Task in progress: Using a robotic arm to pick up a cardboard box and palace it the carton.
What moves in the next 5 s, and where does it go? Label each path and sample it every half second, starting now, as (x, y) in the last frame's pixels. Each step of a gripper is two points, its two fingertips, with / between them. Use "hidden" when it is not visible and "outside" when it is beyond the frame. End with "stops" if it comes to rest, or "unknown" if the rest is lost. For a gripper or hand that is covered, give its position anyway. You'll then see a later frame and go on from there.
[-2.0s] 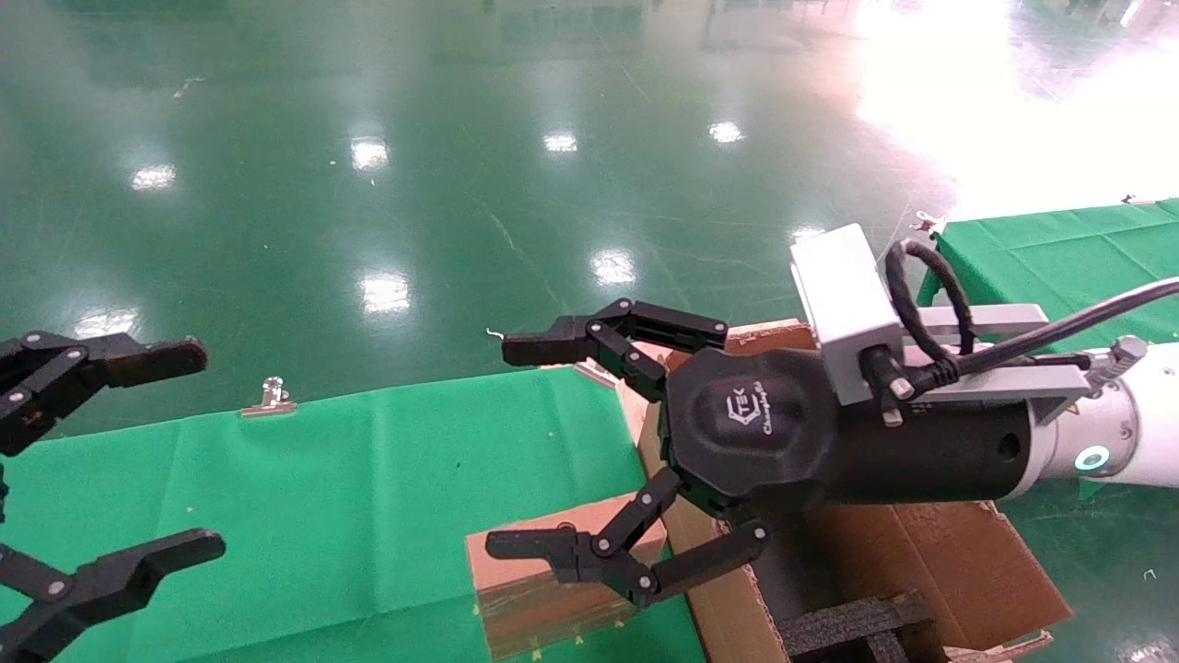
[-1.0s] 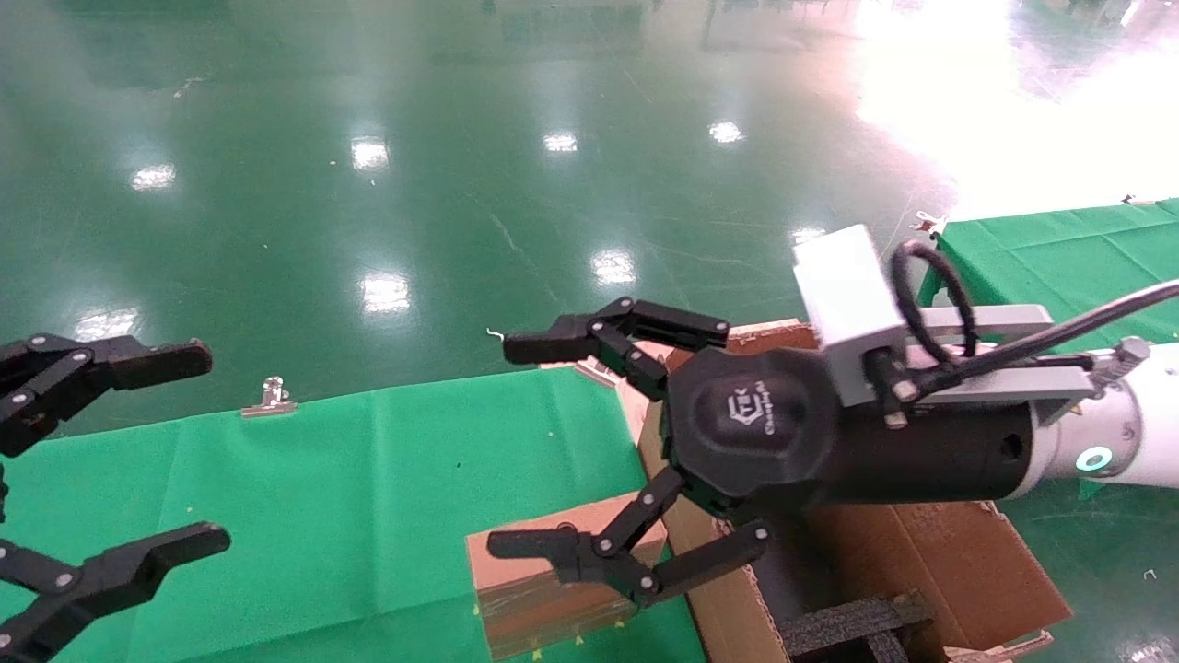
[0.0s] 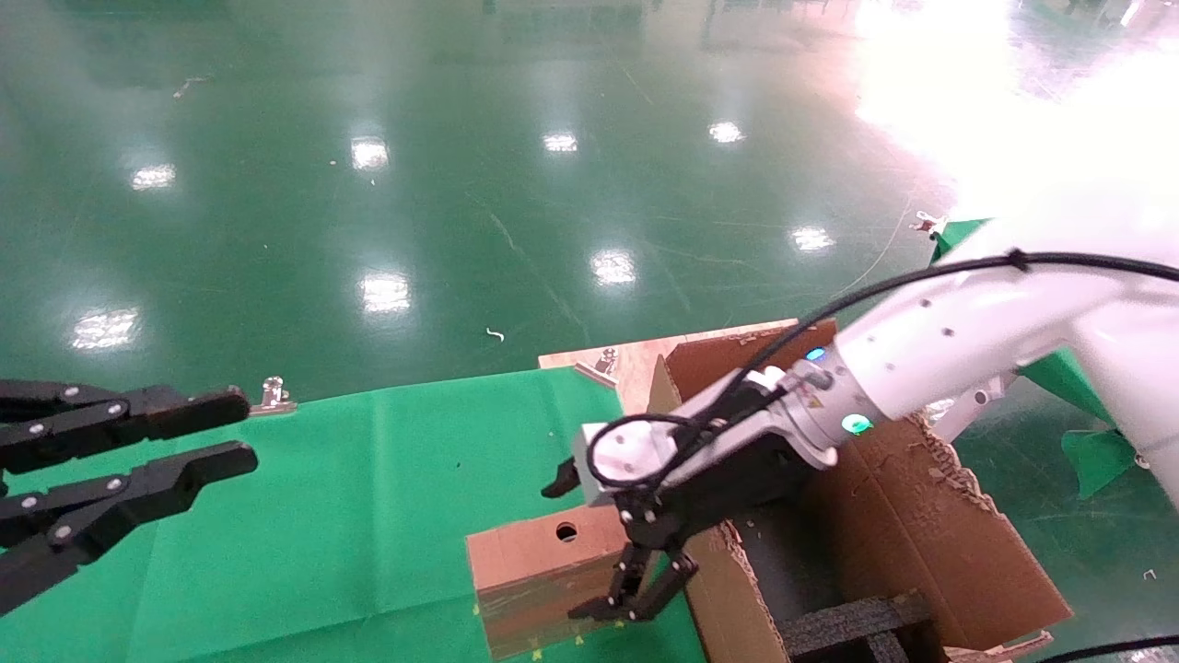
small brown cardboard box: (566, 573) (566, 573) (566, 573) (566, 573) (568, 579) (550, 498) (639, 399) (767, 343) (904, 441) (914, 468) (931, 468)
robot's left gripper: (154, 472)/(144, 410) (156, 447)/(153, 431) (155, 446)/(154, 432) (154, 467)/(146, 414) (138, 511)/(122, 385) (121, 537)/(102, 372) stops
robot's right gripper: (573, 594)/(552, 498) (601, 573)/(568, 493) (612, 572)/(574, 496) (607, 570)/(574, 502) (595, 560)/(575, 518) (577, 489)/(567, 464) (623, 305)/(615, 279) (801, 310)/(796, 285) (936, 418)/(933, 393) (935, 446)/(933, 424) (936, 446)/(944, 431)

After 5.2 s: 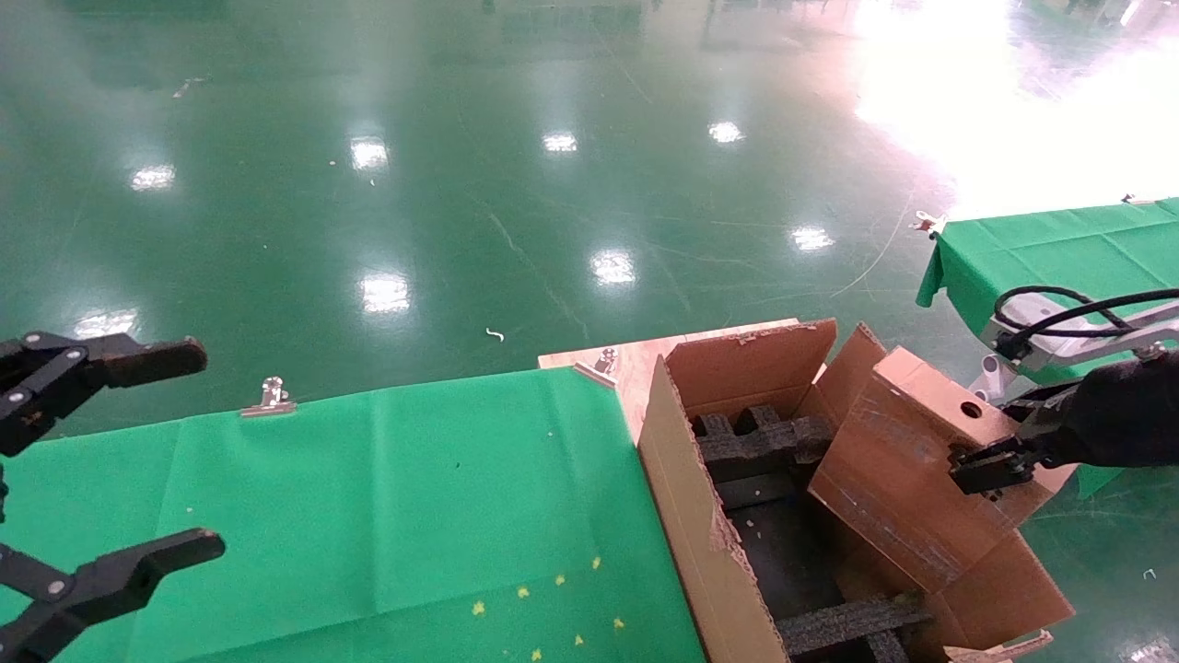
small brown cardboard box: (938, 468) (938, 460) (925, 459) (913, 461) (900, 473) (886, 494) (877, 511) (873, 521) (871, 526) (856, 529) (836, 536)
robot's right gripper: (946, 444)/(956, 432) (950, 437)/(963, 428) (941, 438)/(956, 434) (926, 437)/(941, 433) (908, 450)/(923, 446) (888, 480)/(902, 477) (874, 512)/(887, 508) (869, 531)/(882, 527) (867, 535)/(881, 531) (860, 522)/(887, 515) (824, 427)/(874, 412)

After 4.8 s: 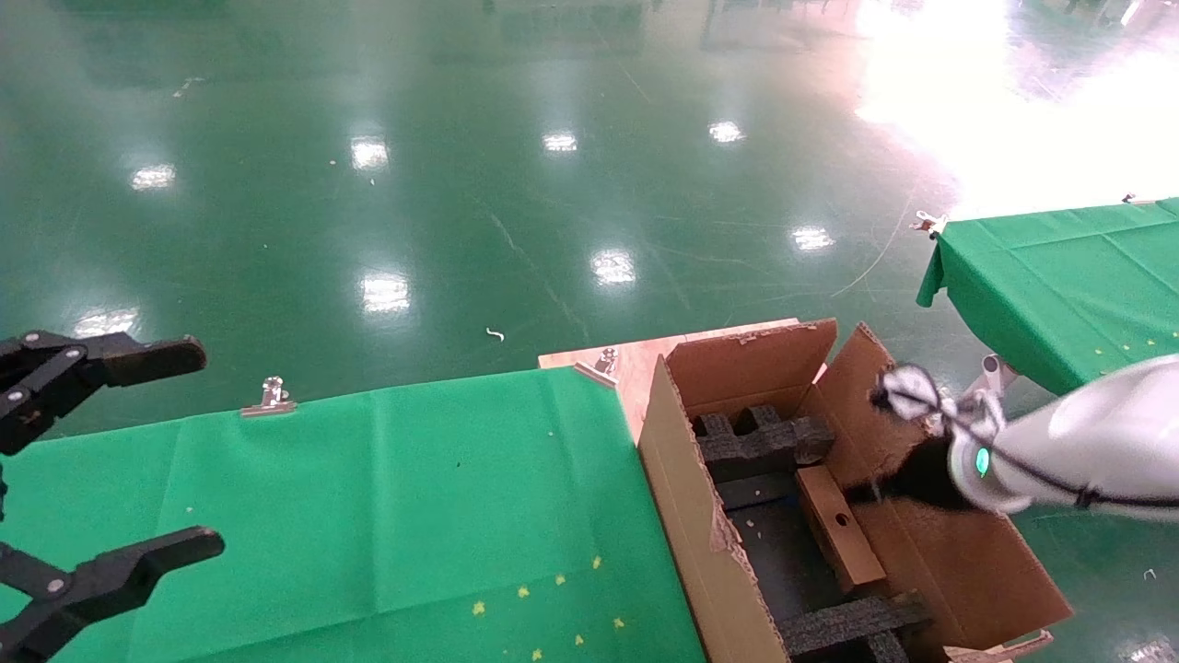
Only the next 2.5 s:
robot's right gripper: (846, 482)/(888, 470) (768, 343)/(825, 324) (704, 293)/(766, 275) (645, 339)/(701, 313) (562, 402)/(609, 356) (500, 455)/(534, 377)

